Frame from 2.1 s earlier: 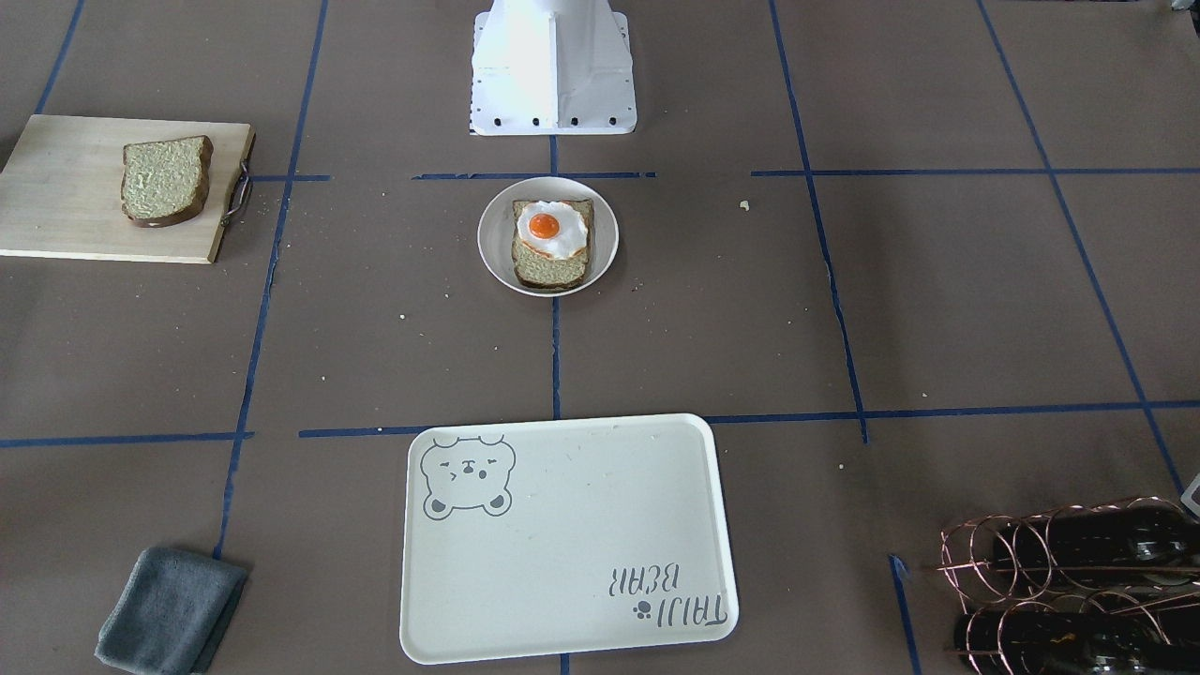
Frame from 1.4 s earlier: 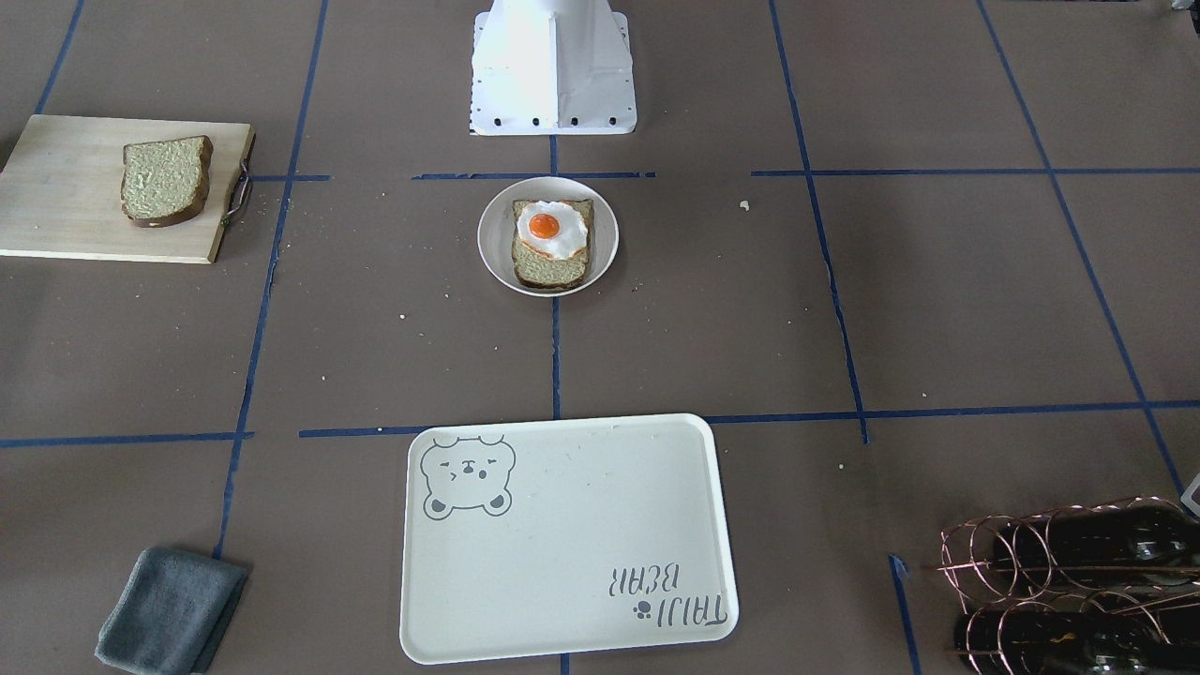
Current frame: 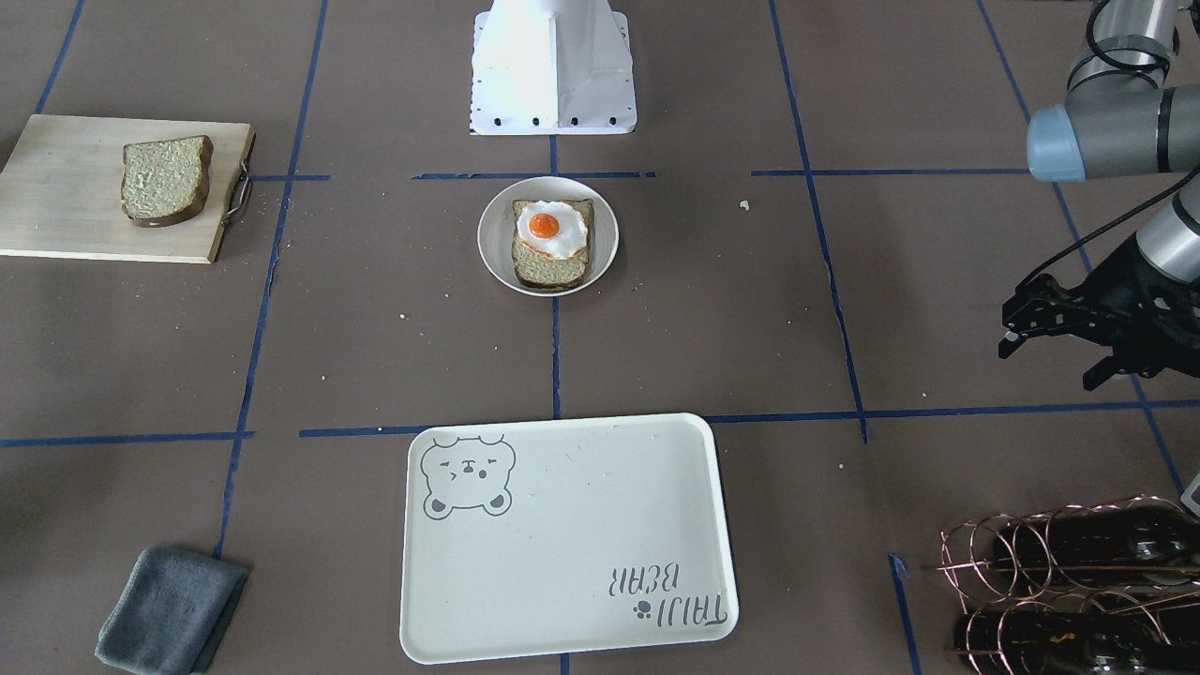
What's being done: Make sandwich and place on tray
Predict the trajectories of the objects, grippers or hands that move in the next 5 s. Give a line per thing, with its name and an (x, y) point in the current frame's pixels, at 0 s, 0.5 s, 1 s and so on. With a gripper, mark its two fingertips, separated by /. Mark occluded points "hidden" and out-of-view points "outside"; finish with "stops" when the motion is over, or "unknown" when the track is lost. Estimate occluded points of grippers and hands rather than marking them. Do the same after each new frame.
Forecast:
robot's left gripper: (1080, 383)/(1002, 353) (956, 330)/(885, 308) (845, 293)/(779, 271) (795, 289)/(729, 268) stops
robot's right gripper: outside outside (59, 209)/outside (119, 183)/(59, 195) (141, 173)/(83, 184) (156, 176)/(105, 185) (150, 178)/(110, 184) (145, 178)/(109, 184) (134, 183)/(129, 183) (140, 179)/(136, 180) (122, 166)/(119, 167)

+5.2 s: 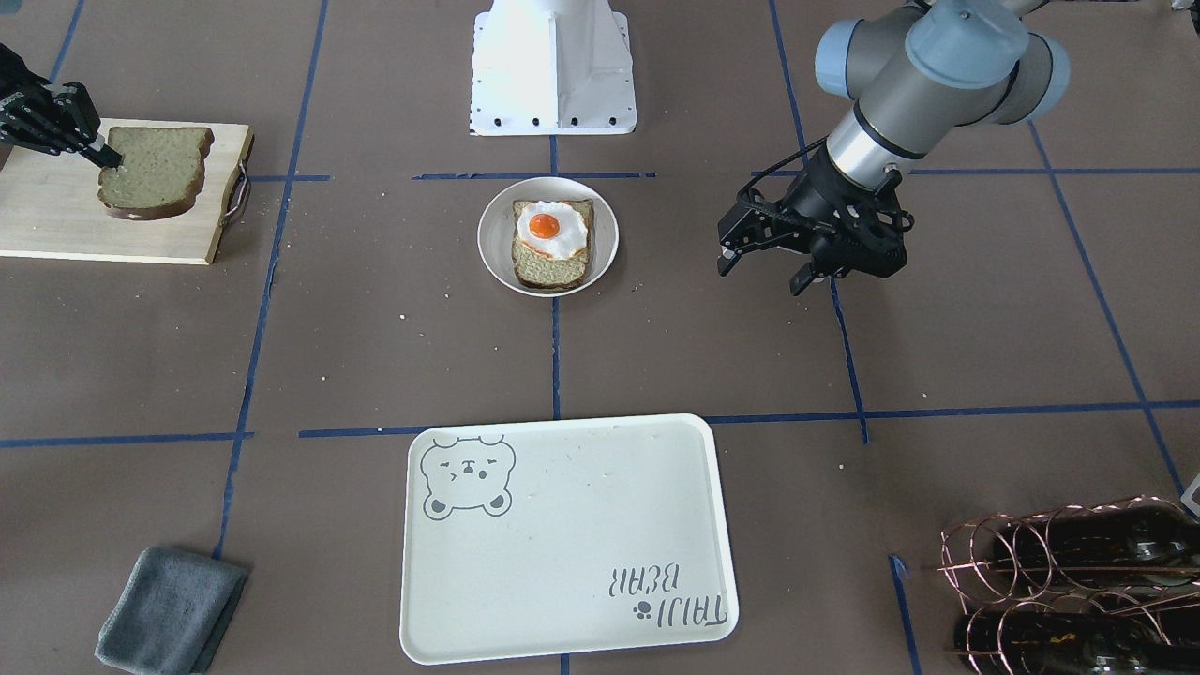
plain bread slice: (156, 171) (287, 189) (419, 208) (551, 227) (556, 230) stops
robot's left gripper: (788, 290)/(722, 271) (786, 293)/(720, 274) (786, 295)/(721, 276) (787, 297)/(722, 278) (786, 297)/(721, 279) (759, 292)/(696, 274) (693, 269)/(638, 255) (652, 251)/(617, 243) (631, 244)/(602, 237) (621, 243)/(599, 239) (617, 246)/(600, 242)
robot's right gripper: (119, 166)/(116, 168) (214, 223)/(212, 225) (412, 233)/(409, 234) (518, 221)/(515, 222) (529, 223)/(525, 225) (532, 221)/(496, 231) (471, 246)/(410, 253) (426, 259)/(362, 267) (376, 264)/(313, 272) (361, 263)/(298, 271) (358, 262)/(295, 270)

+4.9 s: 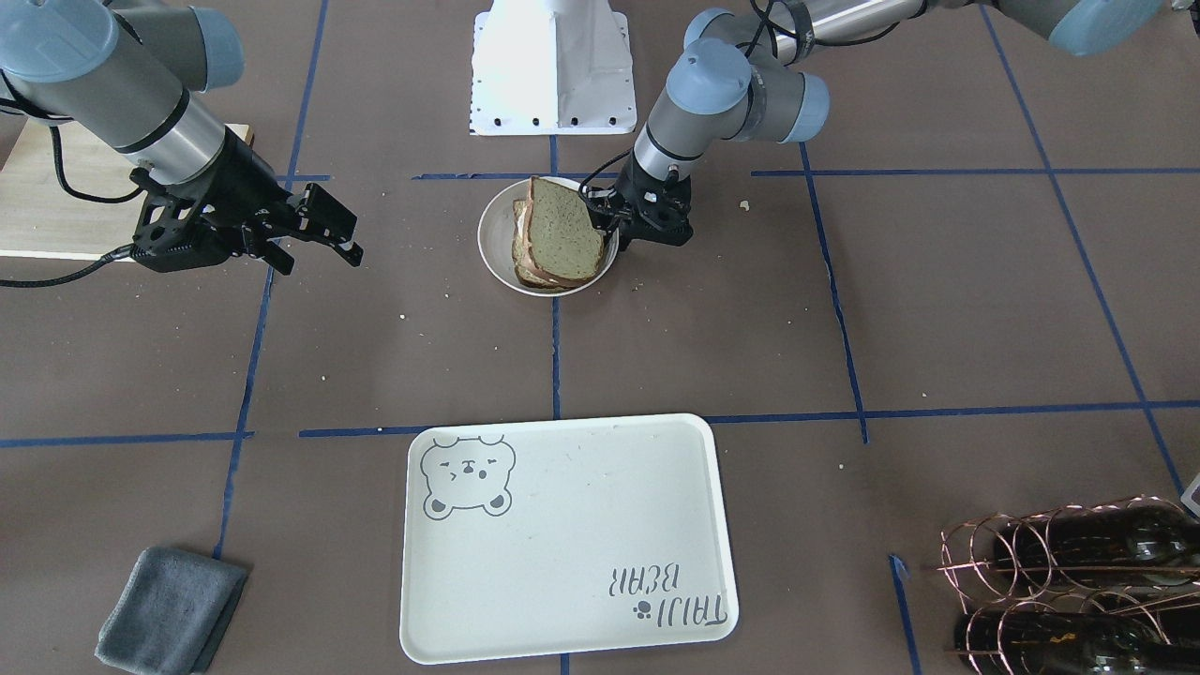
plain bread slice: (564, 232) (553, 232) (545, 255) (545, 320) (544, 384) (554, 434) (566, 482) (578, 530) stops
round white plate: (547, 236) (542, 235) (536, 257) (532, 323) (527, 388) (539, 441) (553, 493) (566, 544) stops
egg-topped bread slice: (551, 244) (546, 243) (541, 265) (539, 329) (537, 394) (547, 443) (560, 491) (572, 539) stops
robot's left gripper: (618, 245)/(600, 242) (609, 244)/(604, 243) (597, 241)/(594, 240) (603, 264)/(600, 263) (598, 350)/(595, 351) (614, 449)/(612, 450) (625, 483)/(623, 485) (645, 460)/(618, 479) (736, 403)/(680, 413) (879, 389)/(804, 384) (1024, 355)/(939, 343)
robot's right gripper: (358, 262)/(295, 270) (357, 261)/(294, 270) (338, 267)/(274, 275) (232, 286)/(161, 297) (62, 301)/outside outside outside outside outside outside outside

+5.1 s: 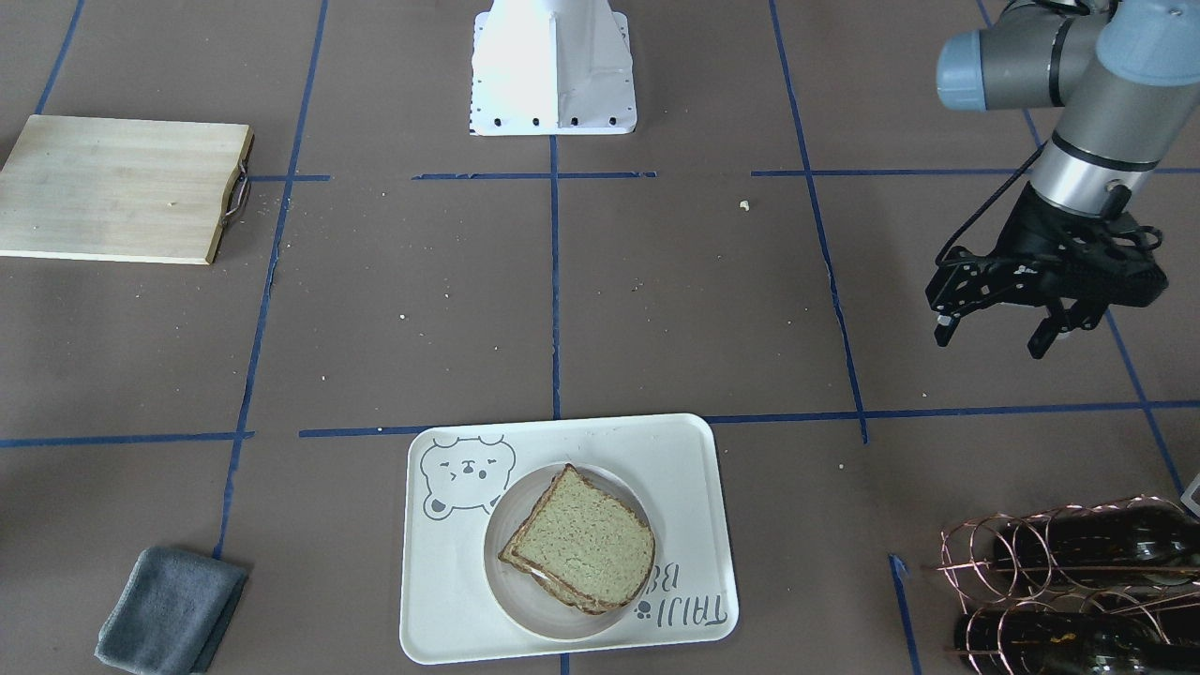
robot's left gripper: (1038, 354)/(952, 342) (1063, 382)/(981, 373) (1130, 358)/(1048, 352) outside/(1154, 303) outside outside outside outside outside outside outside

